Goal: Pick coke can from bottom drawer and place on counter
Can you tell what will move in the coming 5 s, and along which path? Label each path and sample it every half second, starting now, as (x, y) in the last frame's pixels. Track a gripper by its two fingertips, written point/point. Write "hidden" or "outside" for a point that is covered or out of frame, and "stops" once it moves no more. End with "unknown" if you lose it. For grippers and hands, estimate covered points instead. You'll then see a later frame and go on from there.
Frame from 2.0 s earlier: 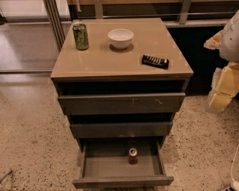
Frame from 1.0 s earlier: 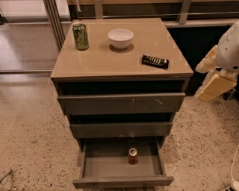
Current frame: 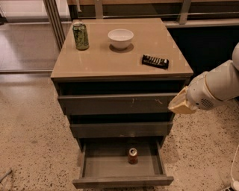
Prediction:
robot gripper: (169, 109)/(169, 106) (165, 120)/(165, 118) (161, 132)/(161, 130) (158, 141)/(158, 139) (158, 145)/(158, 142) (158, 148)/(158, 145) (158, 151)/(158, 148) (158, 151)/(158, 149) (158, 152)/(158, 149) (153, 155)/(153, 152) (146, 157)/(146, 154)

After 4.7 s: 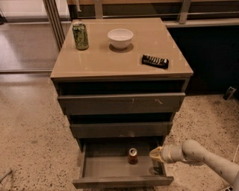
robot gripper: (150, 156)/(150, 153) (144, 158)/(144, 155) (140, 159)/(141, 154) (138, 161)/(140, 151) (136, 163)/(140, 149) (134, 163)/(138, 147) (131, 162)/(135, 146) (132, 159)/(136, 148) (132, 161)/(135, 149) (133, 161)/(135, 148) (133, 158)/(135, 145)

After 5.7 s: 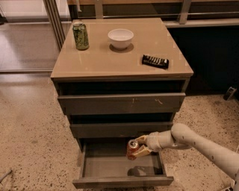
red coke can: (133, 150) (131, 145) (129, 135) (128, 124) (132, 111) (135, 98) (135, 93) (134, 87) (132, 70) (131, 62) (131, 55)
robot gripper: (133, 154)/(135, 140) (132, 150)/(134, 134) (130, 141)/(132, 124) (129, 129)/(132, 111) (132, 116)/(136, 98) (135, 103)/(139, 85) (135, 98)/(139, 80) (133, 91)/(138, 74) (131, 73)/(137, 58) (130, 65)/(136, 51) (129, 57)/(135, 44)

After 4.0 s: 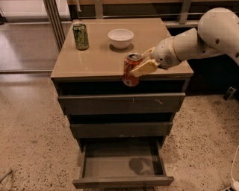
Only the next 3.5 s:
red coke can: (132, 70) (131, 62) (131, 55) (130, 50) (130, 51) (130, 53) (131, 52) (132, 52)
robot gripper: (131, 73)/(137, 58) (130, 65)/(136, 51) (129, 57)/(135, 44) (128, 52)/(135, 40) (128, 53)/(135, 41) stops

